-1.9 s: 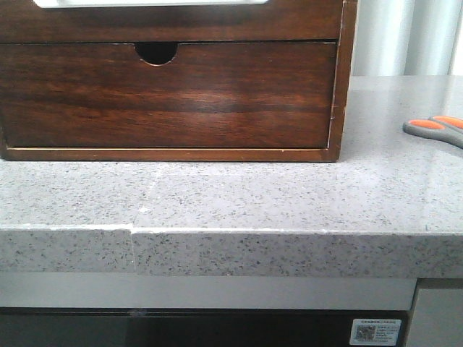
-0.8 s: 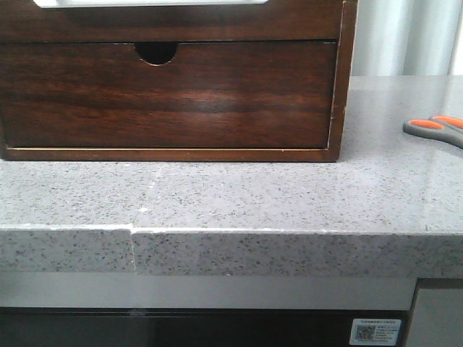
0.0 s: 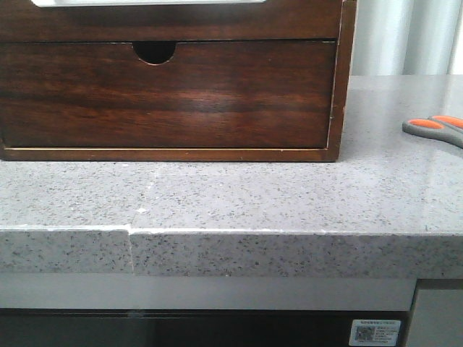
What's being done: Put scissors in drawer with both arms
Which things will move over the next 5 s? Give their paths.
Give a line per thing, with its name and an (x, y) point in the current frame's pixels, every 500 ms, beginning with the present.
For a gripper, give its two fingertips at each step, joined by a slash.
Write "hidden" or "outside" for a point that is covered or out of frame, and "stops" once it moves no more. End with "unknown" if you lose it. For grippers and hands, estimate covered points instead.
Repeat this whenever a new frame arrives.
dark wooden drawer with white handle: (165, 17) (165, 17) (165, 17) (165, 17) (165, 17) (173, 21) (179, 23) stops
left gripper: outside outside outside (75, 30)/(69, 26) (86, 8)/(79, 5) (61, 7)/(56, 3) (30, 27)/(25, 23) outside outside outside outside

